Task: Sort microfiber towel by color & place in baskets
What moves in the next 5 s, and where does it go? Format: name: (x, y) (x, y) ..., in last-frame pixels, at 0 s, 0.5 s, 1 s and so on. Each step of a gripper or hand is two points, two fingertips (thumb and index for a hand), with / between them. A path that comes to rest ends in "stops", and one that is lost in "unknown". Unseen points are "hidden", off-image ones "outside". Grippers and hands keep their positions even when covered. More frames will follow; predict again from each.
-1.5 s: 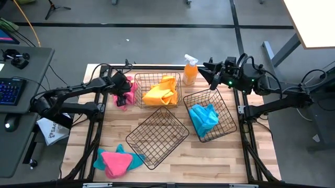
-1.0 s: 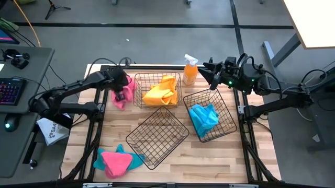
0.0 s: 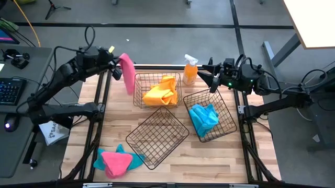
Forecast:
pink microfiber towel: (128, 73) (136, 92) (143, 111) (155, 125) (172, 132) (161, 141) (158, 144) stops
pink microfiber towel: (116, 164) (116, 164) (116, 164) (116, 164) (116, 164) (116, 164) (116, 164) (116, 164) (117, 164) (118, 165) (131, 150)
robot's left gripper: (121, 58)/(121, 58) (137, 55)/(137, 55) (144, 81)/(144, 81) (161, 116)/(161, 116) (160, 127)/(160, 127) (148, 144)/(149, 149) (135, 154)/(135, 161) (112, 170)/(114, 177) (113, 166)/(116, 174) (116, 168)/(116, 168) (124, 138)/(124, 138)
robot's right gripper: (197, 72)/(202, 67) (198, 70)/(202, 65) (204, 67)/(207, 60) (206, 76)/(208, 68) (205, 80)/(207, 72) (205, 80)/(207, 72) (205, 80)/(207, 72) (199, 83)/(202, 74) stops

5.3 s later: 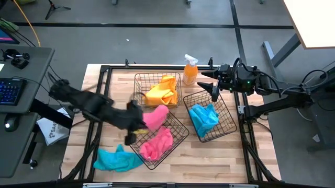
pink microfiber towel: (155, 118) (158, 141) stops
teal microfiber towel: (118, 160) (118, 160) (118, 160) (118, 160) (118, 160) (118, 159) (119, 157) (130, 141) (159, 113) (201, 100) (205, 109)
robot's left gripper: (147, 126)/(147, 126) (159, 137)/(159, 138) (144, 138)/(144, 147) (116, 162)/(115, 174) (119, 166)/(121, 176) (115, 160)/(116, 170) (115, 157)/(115, 166) (105, 174)/(105, 174) (162, 112)/(162, 112) (205, 98)/(205, 99) (202, 103)/(204, 109)
robot's right gripper: (197, 83)/(201, 74) (197, 83)/(201, 74) (198, 84)/(201, 75) (198, 85)/(202, 76) (198, 84)/(203, 76) (198, 84)/(203, 76) (199, 85)/(204, 78) (199, 86)/(204, 78) (198, 79)/(202, 71) (212, 67)/(215, 58) (211, 70)/(214, 62)

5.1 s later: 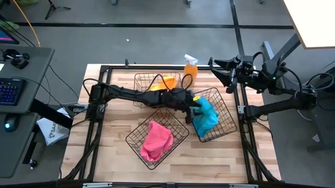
robot's left gripper: (202, 106)/(203, 112) (184, 90)/(186, 96) (150, 98)/(150, 100) (135, 99)/(135, 99) (136, 101)/(136, 101) (136, 101)/(136, 101) (136, 101)/(136, 101) (136, 101)/(136, 101) (136, 101)/(136, 101) (136, 101)/(136, 101) (132, 99)/(132, 99)
robot's right gripper: (212, 70)/(214, 62) (211, 74)/(214, 65) (206, 87)/(207, 81) (207, 91)/(207, 91) (219, 106)/(219, 106) (210, 109)/(210, 109) (210, 108)/(210, 108) (209, 107)/(209, 107) (209, 102)/(209, 102) stops

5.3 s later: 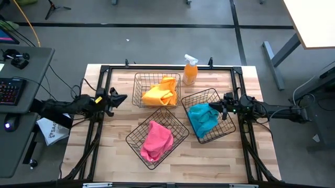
human hand: outside outside outside outside outside outside outside outside (2, 142)/(16, 126) (1, 131)/(12, 119) (0, 124)/(8, 114)
robot's left gripper: (128, 96)/(128, 96) (128, 97)/(128, 97) (129, 93)/(129, 93) (132, 110)/(132, 110) stops

